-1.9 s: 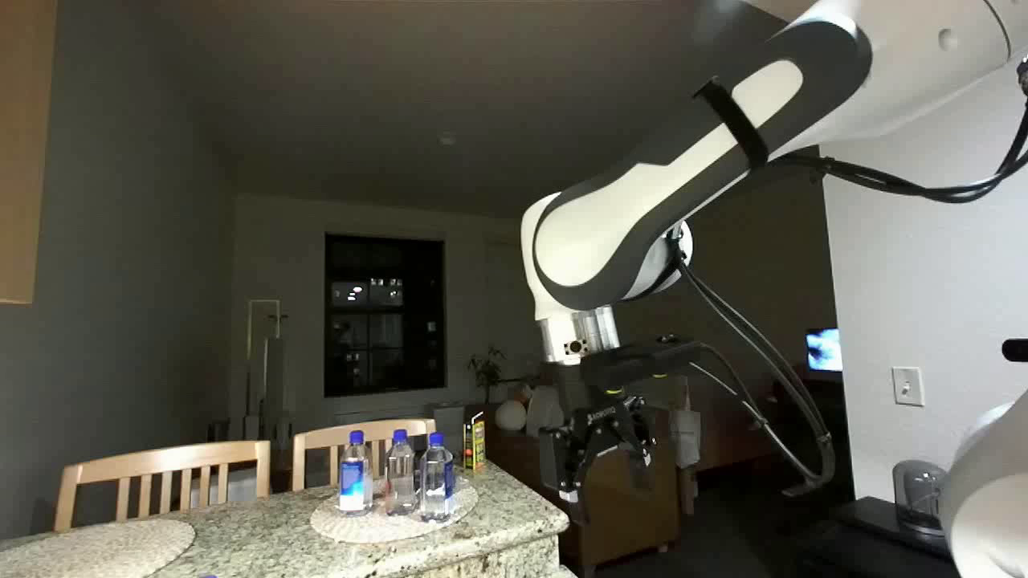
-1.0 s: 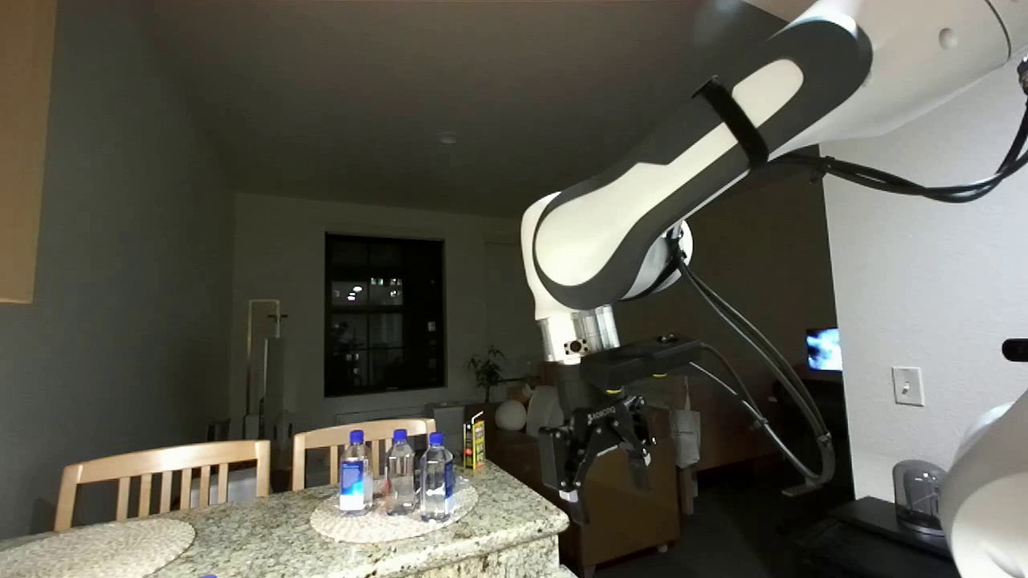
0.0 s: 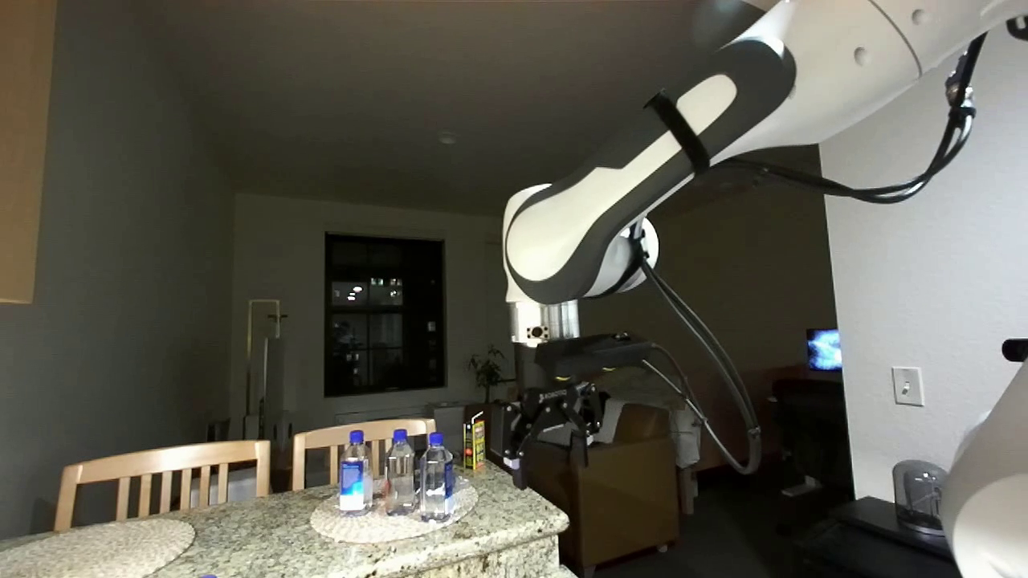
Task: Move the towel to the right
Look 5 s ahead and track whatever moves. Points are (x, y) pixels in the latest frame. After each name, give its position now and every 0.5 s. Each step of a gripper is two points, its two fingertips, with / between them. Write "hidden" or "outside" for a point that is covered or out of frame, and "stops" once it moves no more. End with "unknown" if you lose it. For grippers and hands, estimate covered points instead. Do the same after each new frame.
gripper: (580, 465)/(524, 485) (505, 483)/(441, 502) (418, 512)/(343, 520) (412, 518)/(336, 526) (371, 576)/outside outside outside outside outside outside outside

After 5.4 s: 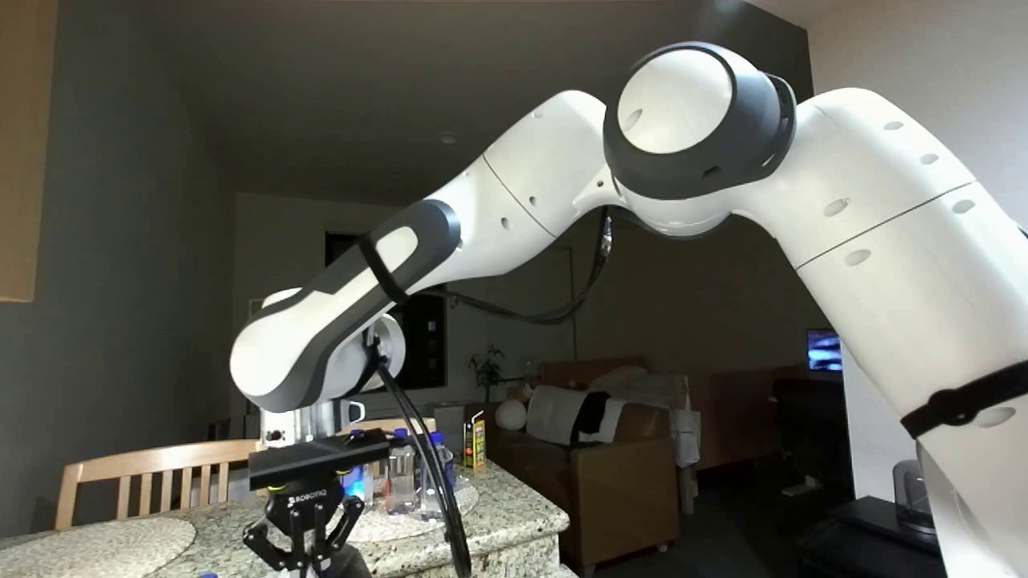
grey towel: (337, 567) (351, 547) (393, 530) (441, 521) (477, 520) (497, 532) (512, 545) (528, 558) (541, 568) stops
gripper: outside (346, 537)/(339, 539) (396, 491)/(391, 493) (447, 473)/(442, 474) (480, 474)/(476, 475) (496, 501)/(491, 502) (519, 525)/(513, 526) (524, 550)/(519, 550) (541, 548)/(511, 549) (547, 519)/(495, 520) (534, 504)/(475, 512)

